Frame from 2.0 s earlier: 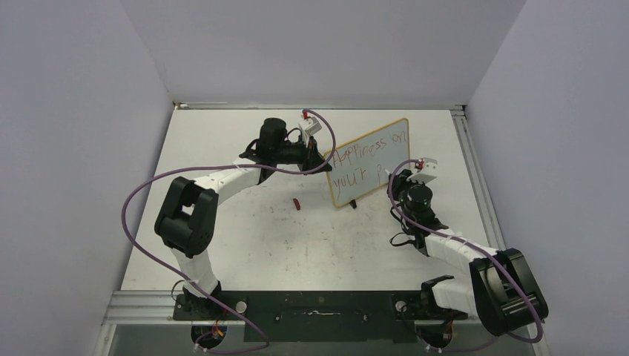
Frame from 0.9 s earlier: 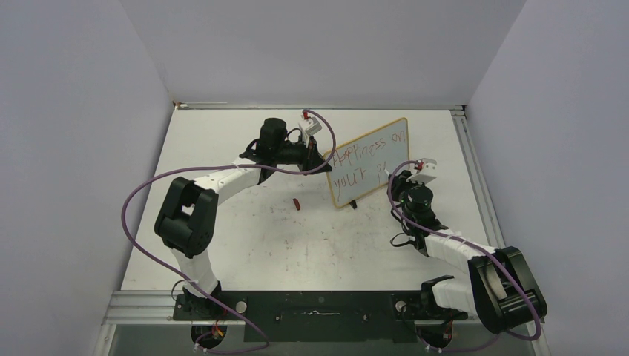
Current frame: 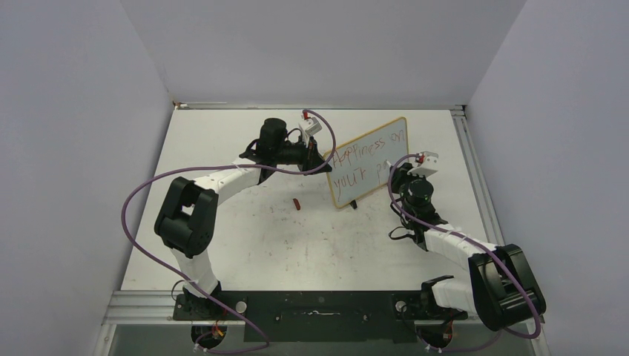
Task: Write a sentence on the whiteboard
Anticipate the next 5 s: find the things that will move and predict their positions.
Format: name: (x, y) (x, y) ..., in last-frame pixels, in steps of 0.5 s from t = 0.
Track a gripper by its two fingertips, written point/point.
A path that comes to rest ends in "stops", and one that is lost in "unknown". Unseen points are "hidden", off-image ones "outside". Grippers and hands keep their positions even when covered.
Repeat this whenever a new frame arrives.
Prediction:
white marker pen: (395, 170) (396, 171) (397, 173) (399, 172) (400, 169) (400, 168) (400, 168) (400, 168) (401, 167) (402, 163) (403, 159)
robot's right gripper: (393, 167)/(396, 168) (394, 170)/(397, 171) (395, 173)/(398, 174) (399, 169)/(402, 170) (397, 168)/(400, 169) (400, 164)/(404, 165) (399, 163)/(403, 164) (398, 165)/(401, 166) (399, 169)/(402, 170) (401, 164)/(405, 165) (402, 153)/(405, 154)

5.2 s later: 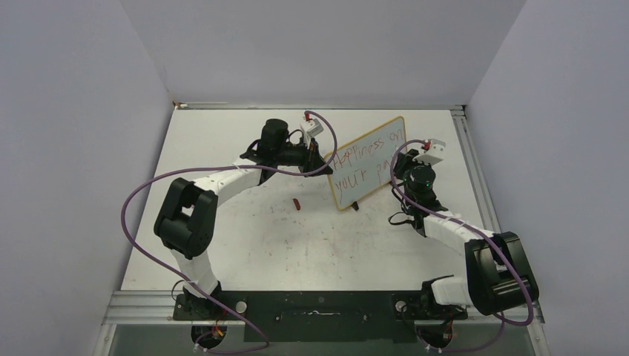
white marker pen: (404, 157) (403, 161) (402, 162) (402, 162) (404, 163) (405, 164) (407, 164) stops
robot's right gripper: (401, 154)/(404, 155) (400, 161)/(404, 162) (401, 163)/(404, 164) (401, 163)/(405, 164) (404, 160)/(407, 162) (406, 159)/(409, 160) (405, 165)/(408, 166) (409, 168)/(412, 169) stops

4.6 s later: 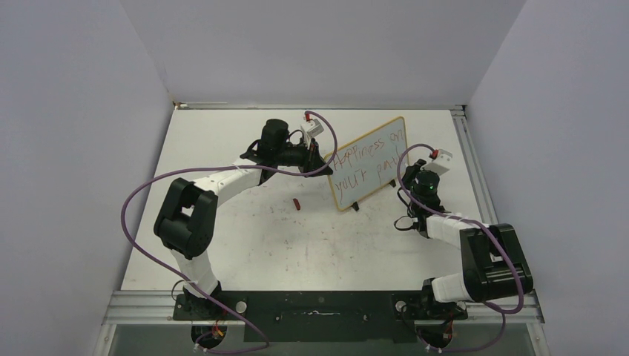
white marker pen: (411, 167) (414, 167) (428, 168) (426, 160) (395, 152) (357, 191) (343, 205) (337, 205) (334, 205) (331, 203) (322, 197)
robot's left gripper: (332, 170)/(333, 171) (332, 170)/(333, 171) (332, 169)/(333, 171) (329, 165)/(336, 175) (297, 165)/(312, 177) (277, 195)/(296, 195) (295, 197)/(308, 198) (313, 197)/(320, 197) (319, 191)/(324, 190) (323, 191)/(325, 191) (313, 181)/(314, 180)
robot's right gripper: (410, 168)/(413, 169) (410, 167)/(413, 168) (441, 160)/(444, 162) (439, 155)/(442, 157) (405, 148)/(408, 148) (356, 193)/(359, 192) (352, 208)/(353, 207) (338, 204)/(339, 203) (336, 203)/(338, 202) (336, 203)/(338, 201) (326, 204)/(336, 196)

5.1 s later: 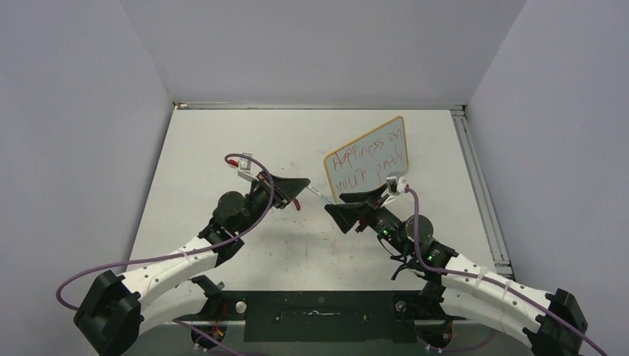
white marker pen: (320, 196) (312, 204) (311, 210) (314, 209) (332, 212) (336, 215) (337, 217) (337, 218) (337, 219) (337, 220) (336, 230)
robot's left gripper: (307, 179)/(308, 179) (301, 183)/(302, 183) (303, 190)/(304, 190) (295, 191)/(304, 190) (285, 210)/(297, 207) (295, 201)/(303, 200) (291, 201)/(298, 200) (298, 198)/(306, 196) (303, 190)/(309, 189) (303, 190)/(309, 190) (299, 197)/(301, 197)
robot's right gripper: (326, 205)/(340, 195) (323, 209)/(340, 194) (309, 226)/(317, 215) (314, 216)/(316, 214) (334, 229)/(337, 227) (338, 231)/(341, 230) (339, 234)/(342, 232) (338, 235)/(341, 233) (338, 235)/(341, 233) (338, 236)/(341, 235) (335, 241)/(338, 240)

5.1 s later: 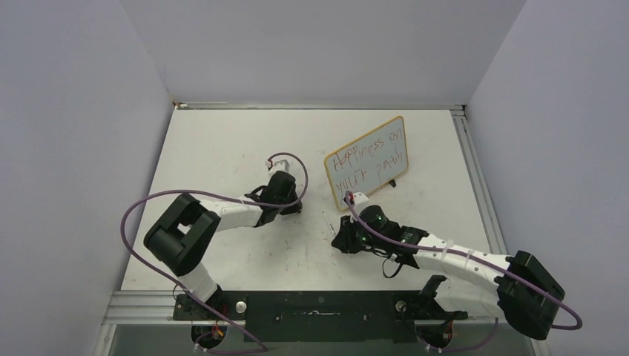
white marker pen: (336, 234) (317, 239) (316, 240) (316, 240) (316, 243) (316, 243) (316, 243) (315, 243) (314, 242) (313, 240) (312, 233)
red marker cap: (300, 208) (304, 219) (305, 220) (306, 220) (306, 220) (305, 221) (305, 221) (304, 222) (303, 222) (303, 222) (302, 217)
robot's left gripper: (297, 205)/(299, 204) (302, 215)/(304, 214) stops
robot's right gripper: (333, 244)/(336, 242) (321, 253)/(324, 251) (318, 251)/(321, 250) (316, 251)/(319, 250) (316, 253)/(319, 252) (317, 253)/(320, 252) (317, 253)/(320, 252) (316, 253)/(319, 251) (315, 251)/(318, 250) (314, 249)/(317, 248) (311, 242)/(314, 241)

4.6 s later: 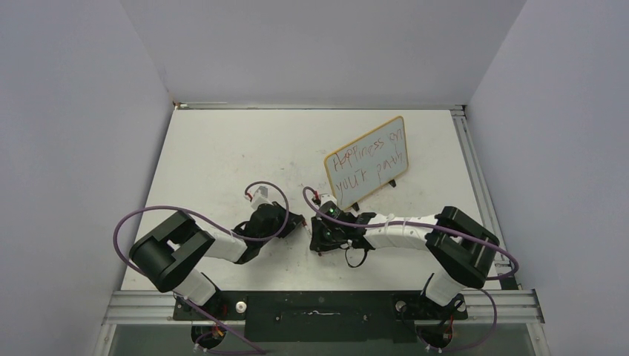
white marker pen: (313, 239) (312, 230) (312, 222) (312, 216) (313, 218) (311, 222) (310, 226) (310, 228) (313, 230) (316, 232) (318, 233)
red marker cap: (303, 221) (302, 215) hidden (306, 205) (307, 206) (305, 209) (303, 212) (302, 215) (305, 217) (307, 219) (310, 221)
robot's left gripper: (301, 218)/(302, 217) (301, 214)/(302, 213) (302, 208)/(304, 207) (301, 218)/(308, 215) (291, 202)/(307, 197) (300, 202)/(310, 202) (305, 200)/(307, 200) (305, 205)/(308, 205) (309, 206)/(312, 206) (311, 208)/(313, 208) (313, 210)/(316, 211)
robot's right gripper: (313, 247)/(316, 246) (311, 240)/(314, 239) (310, 236)/(313, 235) (312, 232)/(315, 231) (313, 234)/(316, 233) (310, 235)/(312, 233) (308, 239)/(310, 237) (311, 241)/(313, 239) (314, 242)/(316, 240) (317, 243)/(319, 241) (319, 244)/(321, 242)

